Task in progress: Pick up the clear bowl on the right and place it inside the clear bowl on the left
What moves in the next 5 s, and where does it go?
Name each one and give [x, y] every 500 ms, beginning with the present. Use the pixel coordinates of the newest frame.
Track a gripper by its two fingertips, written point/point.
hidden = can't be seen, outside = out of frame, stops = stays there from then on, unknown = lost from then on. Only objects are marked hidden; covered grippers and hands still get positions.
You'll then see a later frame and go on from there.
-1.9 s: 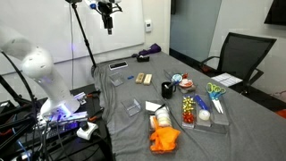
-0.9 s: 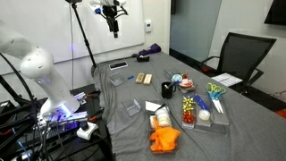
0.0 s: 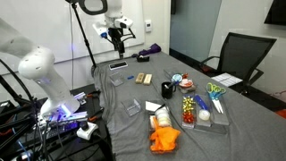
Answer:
gripper: [122, 58]/[117, 51] [123, 68]/[118, 61] [124, 72]/[119, 66] [124, 73]/[119, 66] [127, 75]/[122, 68] [129, 82]/[124, 75] [131, 89]/[125, 82] [131, 95]/[125, 89] [131, 99]/[125, 92] [131, 101]/[125, 94] [131, 102]/[127, 98]

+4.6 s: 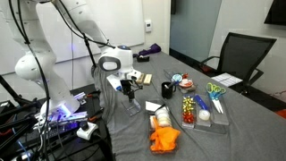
clear square plastic bowl: [131, 107] [131, 107] [131, 106] [133, 105] [134, 98] [134, 94] [133, 93] [132, 91] [129, 87] [127, 83] [125, 79]
gripper: [131, 101]/[125, 95] [130, 102]/[127, 98] [130, 100]/[129, 100] [131, 99]/[130, 99] [132, 93]/[132, 93] [132, 87]/[131, 87] [132, 88]/[131, 87] [130, 86]/[130, 86] [127, 82]/[127, 82] [124, 77]/[123, 77] [121, 72]/[121, 72]

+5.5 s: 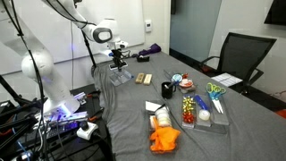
clear square plastic bowl: [123, 76] [123, 75] [121, 74] [118, 71] [116, 70] [115, 71] stops
gripper: [121, 71]/[120, 71] [121, 71]/[120, 71] [119, 69]/[119, 69] [115, 67]/[115, 66] stops

